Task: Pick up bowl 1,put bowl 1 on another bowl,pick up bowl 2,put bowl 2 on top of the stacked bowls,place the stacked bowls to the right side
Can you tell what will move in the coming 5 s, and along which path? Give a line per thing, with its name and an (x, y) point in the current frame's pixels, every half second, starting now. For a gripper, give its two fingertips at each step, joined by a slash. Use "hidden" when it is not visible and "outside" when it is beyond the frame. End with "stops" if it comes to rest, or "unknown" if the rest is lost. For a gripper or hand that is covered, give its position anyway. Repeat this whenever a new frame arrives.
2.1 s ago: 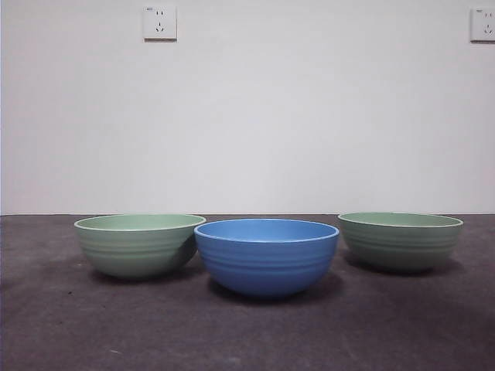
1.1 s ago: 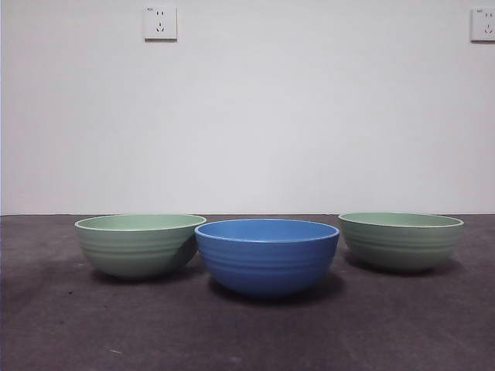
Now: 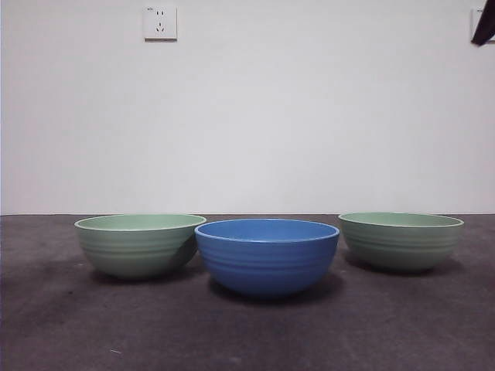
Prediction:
green bowl: (401, 242) (401, 242) (401, 242) (398, 237) (377, 161) (283, 175) (268, 235) (260, 235) (263, 238) stops
green bowl: (140, 247) (140, 247) (140, 247) (140, 247) (140, 247) (140, 247) (140, 247) (140, 247) (139, 247) (135, 246) (143, 210)
left gripper: outside outside outside outside outside outside outside (42, 93)/(5, 110) (97, 189)/(36, 202) (104, 227)/(61, 234) (96, 205)/(83, 206)
right gripper: (474, 45)/(493, 73) (436, 143)/(493, 165) (418, 208)/(485, 225) (441, 226)/(457, 228) (424, 155)/(440, 153) (330, 162)/(353, 161) (313, 221)/(331, 215) (289, 196)/(320, 197) outside outside outside

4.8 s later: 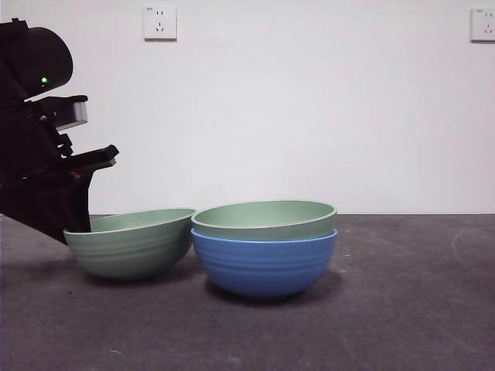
green bowl: (264, 239) (264, 239) (265, 239) (265, 240) (265, 240) (264, 239) (261, 238) (266, 232) (357, 209) (405, 211) (411, 222)
green bowl: (131, 244) (165, 153) (228, 196) (265, 223) (265, 223) (264, 223) (261, 223) (266, 216) (357, 196) (405, 199) (410, 212)
blue bowl: (264, 258) (264, 258) (265, 258) (265, 258) (265, 259) (264, 259) (262, 259) (266, 253) (358, 230) (406, 229) (411, 239)
left gripper: (84, 243)/(70, 247) (119, 142)/(104, 140) (182, 182)/(167, 178) (227, 204)/(200, 202) (234, 171)/(190, 178) outside outside outside outside outside outside
right gripper: outside outside outside outside (460, 24)/(475, 54) (305, 115)/(373, 144) (305, 190)/(347, 206) (309, 217)/(341, 224) (395, 201)/(423, 207) (441, 205)/(466, 213) (442, 219)/(469, 235)

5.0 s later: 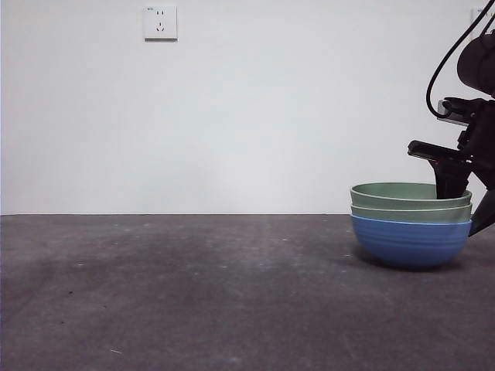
right gripper: (442, 220)/(469, 236) (457, 182)/(490, 191) outside outside outside outside outside outside outside outside outside

